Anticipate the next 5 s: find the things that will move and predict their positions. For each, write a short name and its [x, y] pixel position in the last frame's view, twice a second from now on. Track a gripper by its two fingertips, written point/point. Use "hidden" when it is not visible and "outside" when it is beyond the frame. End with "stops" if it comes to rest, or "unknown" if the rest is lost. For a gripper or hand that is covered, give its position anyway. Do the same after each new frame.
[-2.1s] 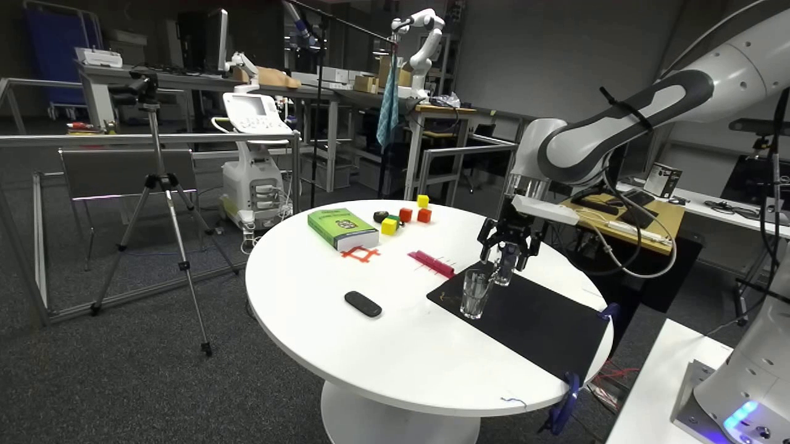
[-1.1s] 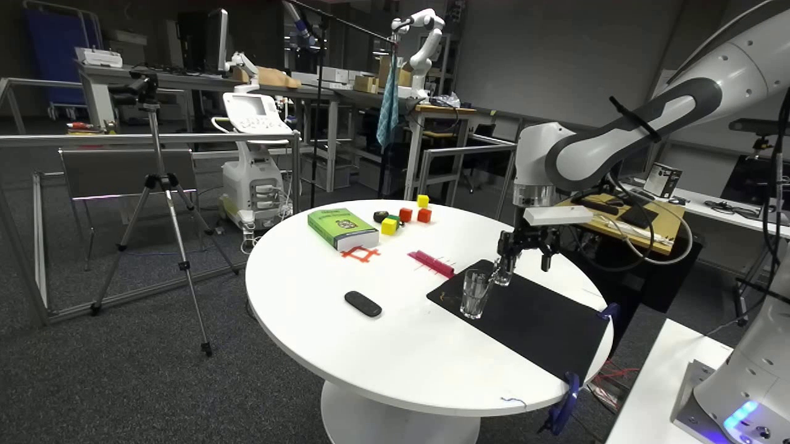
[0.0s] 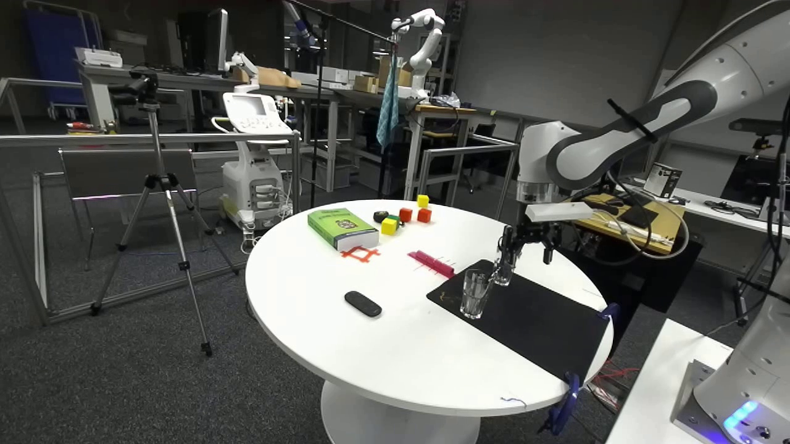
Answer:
silver scissors: [485, 282] [485, 282] [485, 282] [485, 282] [485, 282] [485, 282] [484, 282] [484, 282] [483, 281] [483, 280] [484, 264]
gripper: [544, 263]/[513, 266] [532, 260]/[501, 261] [523, 265]/[492, 265] [513, 268]/[482, 265] [506, 272]/[483, 270] [496, 276]/[491, 275] [494, 274]/[489, 274] [498, 273]/[484, 272] [491, 274]/[489, 274] [490, 271]/[488, 271] [489, 257]/[488, 257]

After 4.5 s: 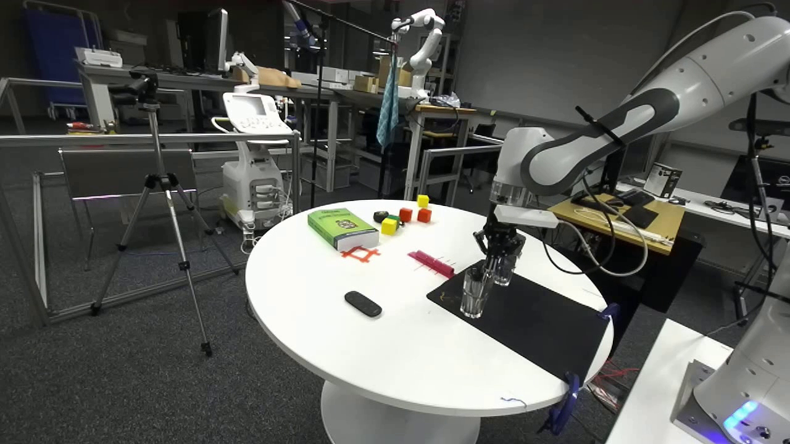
silver scissors: [483, 280] [484, 263] [485, 246] [488, 225] [502, 210] [521, 206] [536, 208] [551, 211] [551, 213] stops
gripper: [490, 270]/[488, 270] [490, 256]/[488, 256] [494, 239]/[492, 238] [497, 213]/[496, 213] [511, 194]/[510, 193] [537, 189]/[535, 189] [551, 194]/[550, 193] [559, 197]/[558, 197] [559, 198]/[558, 197] [559, 201]/[557, 200] [560, 207]/[559, 206]

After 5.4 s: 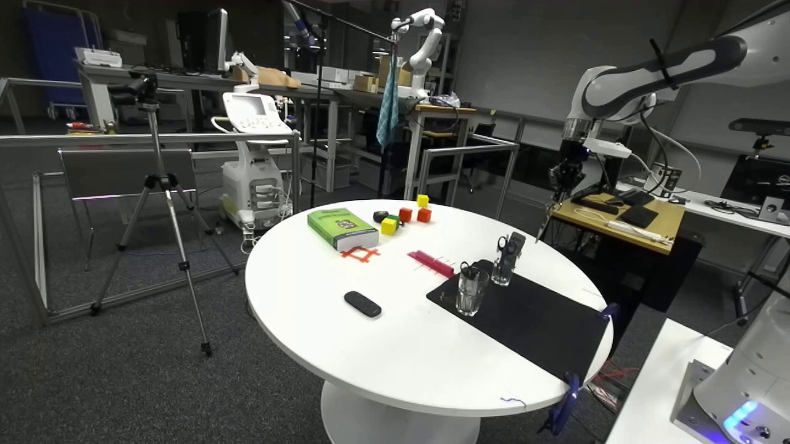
silver scissors: [548, 217] [539, 219] [531, 220] [527, 220] [527, 217] [534, 216] [536, 216] [530, 218] [522, 225] [519, 228] [517, 231]
gripper: [558, 204]/[557, 204] [548, 205]/[547, 205] [539, 204]/[538, 204] [538, 204]/[537, 204] [537, 203]/[536, 203] [543, 204]/[542, 204] [545, 204]/[544, 204] [540, 205]/[539, 205] [533, 209]/[532, 209] [529, 209]/[528, 209] [527, 213]/[526, 213]

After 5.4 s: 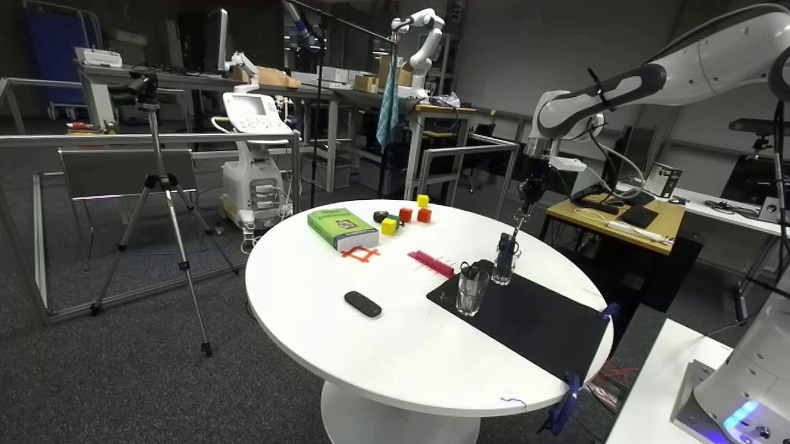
silver scissors: [516, 233] [515, 238] [514, 242] [513, 246] [512, 251] [511, 256] stops
gripper: [526, 216]/[525, 216] [525, 219]/[524, 219] [525, 223]/[524, 223] [525, 230]/[524, 230] [525, 235]/[525, 235] [529, 236]/[523, 237] [531, 231]/[516, 232] [523, 216]/[505, 213] [512, 206]/[492, 199] [500, 206]/[479, 198] [499, 218]/[475, 211]

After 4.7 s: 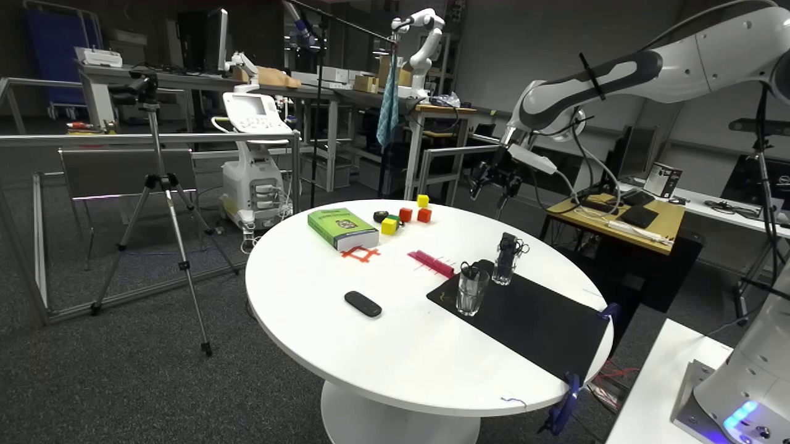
gripper: [497, 209]/[474, 200] [506, 227]/[482, 224] [512, 231]/[490, 231] [508, 230]/[487, 230] [498, 229]/[480, 230] [490, 239]/[474, 241] [485, 245]/[469, 250] [480, 254]/[466, 261] [475, 259]/[465, 265] [470, 263]/[468, 264] [469, 262]/[468, 263]

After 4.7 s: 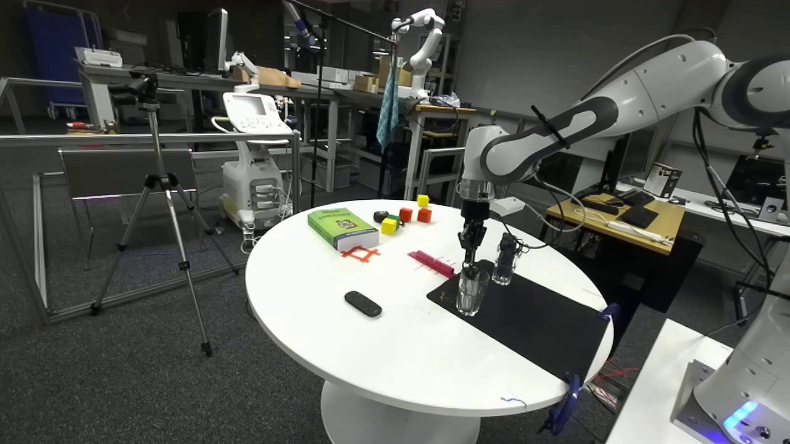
black-handled scissors: [469, 280] [468, 274] [467, 265] [469, 249] [473, 233] [485, 219] [503, 209] [514, 205] [517, 206] [519, 207] [527, 204]
gripper: [470, 263]/[469, 263] [468, 260]/[467, 261] [466, 248]/[465, 248] [470, 231]/[469, 232] [474, 213]/[473, 213] [488, 198]/[486, 198] [507, 188]/[505, 188] [520, 184]/[519, 184] [521, 186]/[519, 186] [522, 188]/[520, 188] [532, 186]/[530, 186]

